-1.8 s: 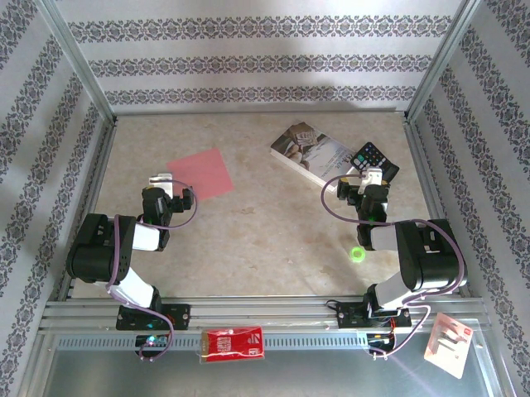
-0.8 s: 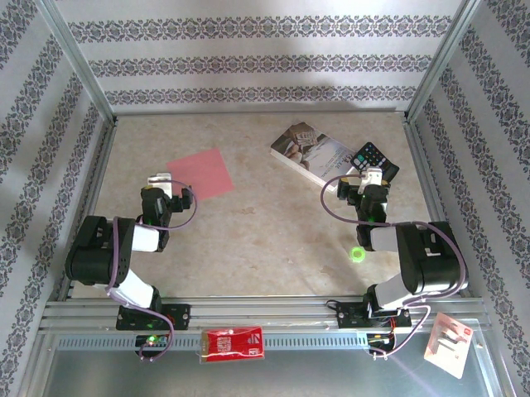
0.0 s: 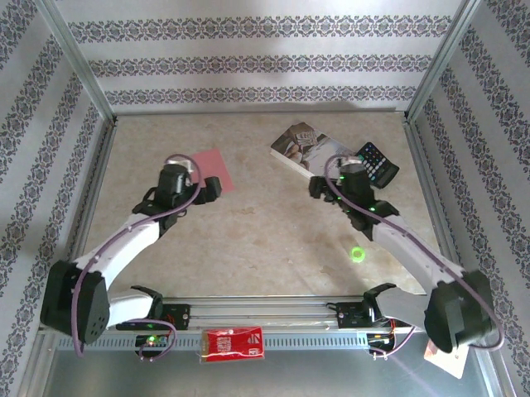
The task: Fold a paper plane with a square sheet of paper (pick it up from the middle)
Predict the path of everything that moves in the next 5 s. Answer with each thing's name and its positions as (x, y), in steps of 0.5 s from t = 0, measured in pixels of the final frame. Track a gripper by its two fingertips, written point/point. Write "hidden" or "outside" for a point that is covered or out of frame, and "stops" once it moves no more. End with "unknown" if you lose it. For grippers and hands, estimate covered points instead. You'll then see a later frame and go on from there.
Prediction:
pink square paper sheet: (200, 176) (200, 176) (216, 187) (242, 203) stops
robot's left gripper: (187, 186)/(214, 183) (185, 177)/(211, 174) (204, 180)/(230, 183) (230, 201)/(255, 211) (228, 199)/(256, 200) (230, 201)/(258, 204) (232, 205)/(259, 207) stops
robot's right gripper: (317, 181)/(346, 185) (291, 193)/(319, 192) (297, 188)/(325, 188) (312, 187)/(340, 191) (306, 191)/(333, 193) (310, 185)/(336, 189) (309, 185)/(335, 188) stops

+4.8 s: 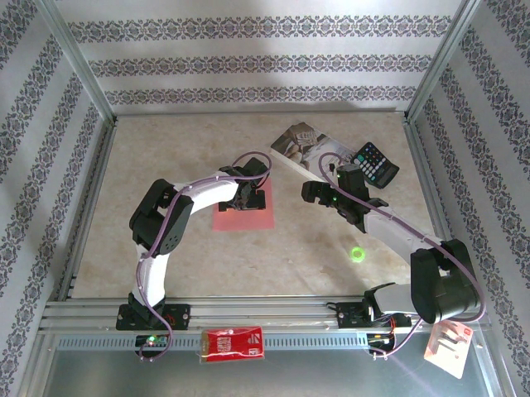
pink square paper sheet: (243, 203) (243, 203) (244, 203) (248, 207) (248, 210) (248, 210) (248, 209) (249, 209) (252, 212) (280, 213) (275, 217)
robot's left gripper: (229, 207)/(256, 206) (229, 207)/(255, 206) (231, 207)/(256, 206) (239, 207)/(263, 210) (236, 205)/(263, 207) (236, 203)/(264, 206) (237, 207)/(263, 210) (237, 207)/(262, 210) (243, 209)/(262, 211) (277, 212)/(283, 211) (268, 216)/(273, 213)

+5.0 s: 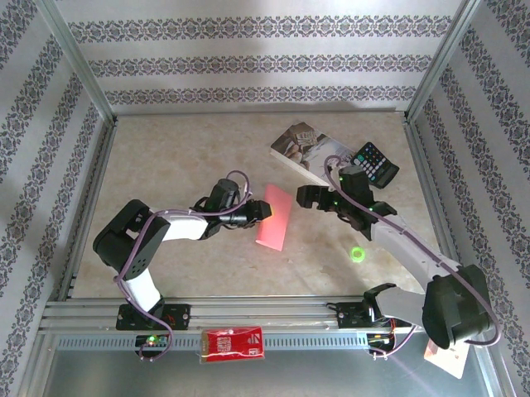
pink square paper sheet: (275, 217) (266, 222) (264, 223) (262, 221) (260, 221) (259, 221) (263, 221) stops
robot's left gripper: (269, 216)/(273, 213) (257, 223)/(264, 220) (256, 223)/(264, 220) (252, 222)/(264, 219) (249, 222)/(259, 220) (249, 222)/(257, 220) (257, 223)/(264, 223) stops
robot's right gripper: (300, 193)/(324, 194) (278, 205)/(297, 207) (271, 206)/(282, 209) (265, 205)/(273, 207) (261, 200)/(270, 203) (282, 204)/(291, 207) (297, 212)/(307, 214) (297, 216)/(307, 219) stops

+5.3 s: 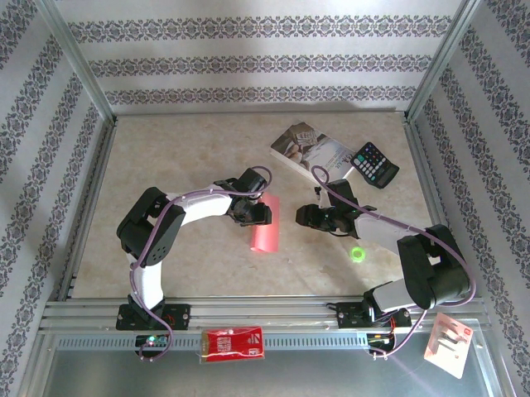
robot's left gripper: (256, 223)/(267, 223) (256, 223)/(267, 223) (256, 223)/(267, 223) (256, 223)/(267, 223) (256, 223)/(267, 223) (256, 223)/(267, 223) (256, 223)/(267, 223) (254, 222)/(268, 222) (241, 215)/(259, 214) (258, 212)/(268, 211) (259, 217)/(267, 215)
robot's right gripper: (297, 218)/(307, 221) (297, 218)/(307, 221) (297, 218)/(307, 220) (293, 219)/(298, 221) (277, 220)/(278, 220) (273, 223)/(273, 223) stops

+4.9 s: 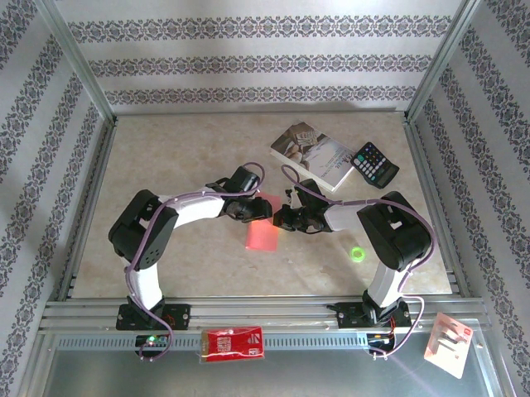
robot's left gripper: (261, 217)/(269, 215) (256, 218)/(264, 216) (258, 219)/(267, 216) (254, 228)/(263, 224) (258, 228)/(268, 224) (253, 236)/(263, 233) (254, 241)/(263, 237) (252, 243)/(261, 239) (250, 226)/(259, 222) (258, 209)/(265, 206) (257, 204)/(265, 200)

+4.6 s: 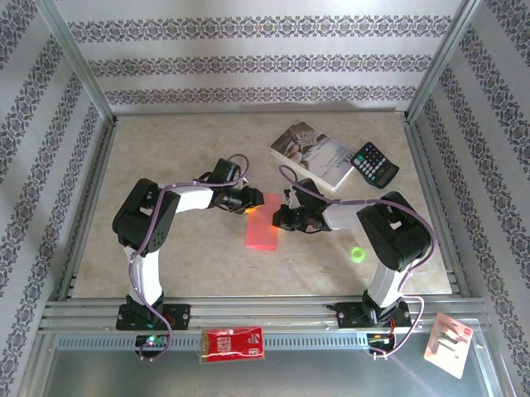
robot's left gripper: (256, 207)/(263, 204) (259, 198)/(267, 195) (257, 196)/(265, 192) (258, 197)/(266, 193) (253, 206)/(262, 202) (254, 220)/(263, 216) (254, 232)/(263, 228) (251, 234)/(260, 230) (255, 237)/(259, 235) (253, 236)/(255, 236) (253, 237)/(253, 237)

